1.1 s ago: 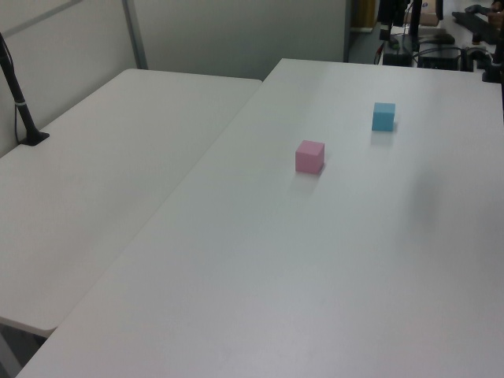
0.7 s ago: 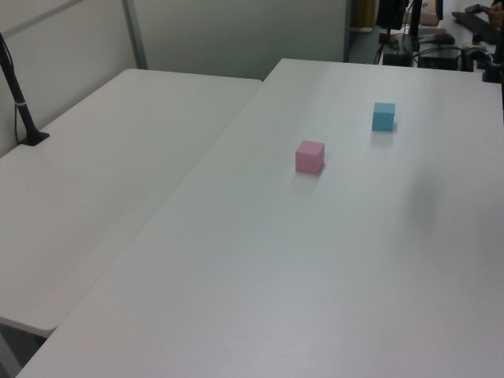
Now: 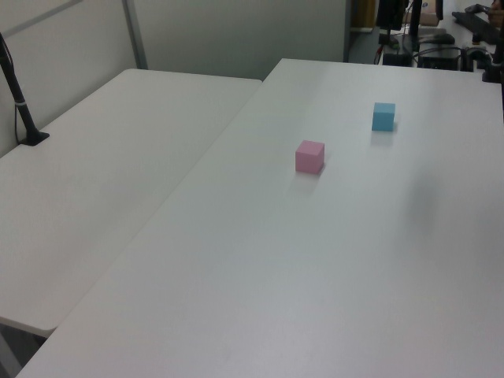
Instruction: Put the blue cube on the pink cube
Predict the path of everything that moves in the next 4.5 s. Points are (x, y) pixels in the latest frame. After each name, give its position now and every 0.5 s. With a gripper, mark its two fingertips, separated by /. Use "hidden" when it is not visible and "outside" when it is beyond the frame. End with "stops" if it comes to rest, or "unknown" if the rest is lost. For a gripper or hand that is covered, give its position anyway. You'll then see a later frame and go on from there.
blue cube: (383, 117) (383, 117) (383, 117) (383, 117) (383, 117) (379, 111) (360, 95) (333, 113) (313, 132) (308, 138)
gripper: (396, 30)/(384, 44) (403, 24)/(401, 39) (402, 54)/(405, 69) (391, 92)/(393, 108) (385, 105)/(384, 121) (385, 110)/(383, 120) (361, 88)/(356, 97) (330, 112)/(323, 122) (313, 128)/(306, 139) (314, 122)/(302, 140)

